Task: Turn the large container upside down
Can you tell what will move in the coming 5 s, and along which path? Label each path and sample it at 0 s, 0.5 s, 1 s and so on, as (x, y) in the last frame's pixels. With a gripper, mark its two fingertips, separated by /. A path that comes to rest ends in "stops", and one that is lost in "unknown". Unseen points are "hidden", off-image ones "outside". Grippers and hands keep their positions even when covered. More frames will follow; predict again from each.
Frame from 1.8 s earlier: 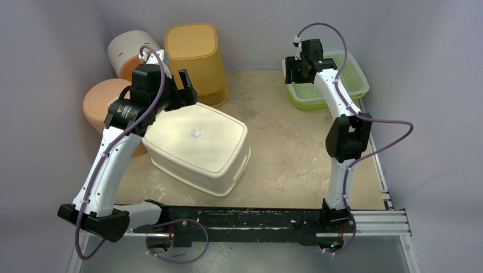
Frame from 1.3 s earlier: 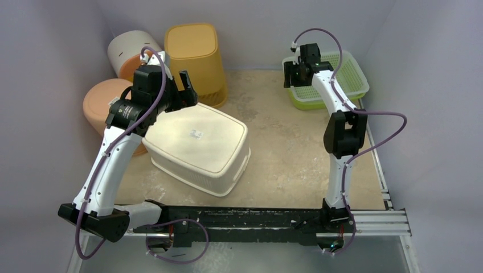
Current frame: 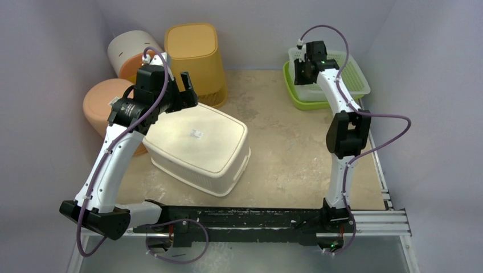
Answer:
white perforated basket: (328, 76) (327, 69) (335, 58) (280, 57) (260, 85) (268, 101) (271, 111) (262, 121) (261, 128) stops
large cream container: (196, 149) (196, 149) (196, 149) (196, 149) (196, 149) (196, 149) (193, 153) (191, 157) stops
robot's left gripper: (173, 102)/(197, 97) (173, 103)/(197, 98) (171, 103)/(196, 97) (171, 103)/(195, 97) (170, 103)/(195, 98) (171, 104)/(195, 100) (175, 110)/(198, 105) (179, 112)/(202, 107) (181, 113)/(204, 109) (181, 113)/(204, 108) (180, 108)/(203, 103)
robot's right gripper: (295, 83)/(299, 83) (312, 60)/(315, 60) (327, 41)/(331, 41) (289, 44)/(291, 45) (277, 78)/(278, 80) (290, 98)/(291, 100) (294, 122)/(295, 124) (288, 141)/(289, 143) (285, 153)/(289, 160) (288, 149)/(295, 157) (283, 81)/(303, 89)

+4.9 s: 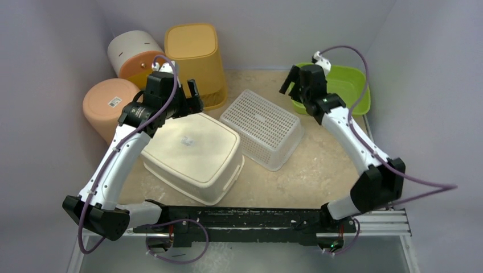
green plastic tub: (330, 90) (330, 90) (330, 90) (331, 90) (330, 86) (314, 61) (296, 61) (290, 51) (288, 64) (292, 75) (296, 79)
robot's right gripper: (285, 86)/(303, 94) (286, 79)/(306, 82) (286, 89)/(302, 90) (288, 97)/(298, 98) (292, 96)/(294, 96) (294, 42)/(295, 43) (290, 48)/(290, 49) (294, 38)/(294, 39) (301, 67)/(301, 68) (314, 80)/(314, 81) (321, 87)/(320, 89)

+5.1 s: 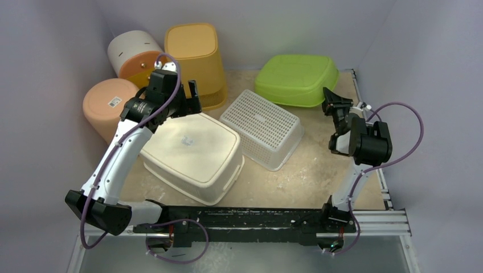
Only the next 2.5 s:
green plastic tub: (297, 81) (286, 90) stops
robot's right gripper: (323, 90)/(321, 92) (317, 110)/(317, 113) (324, 100)/(327, 107) (326, 91)/(345, 101) (294, 98)/(317, 100) (283, 100)/(305, 100)

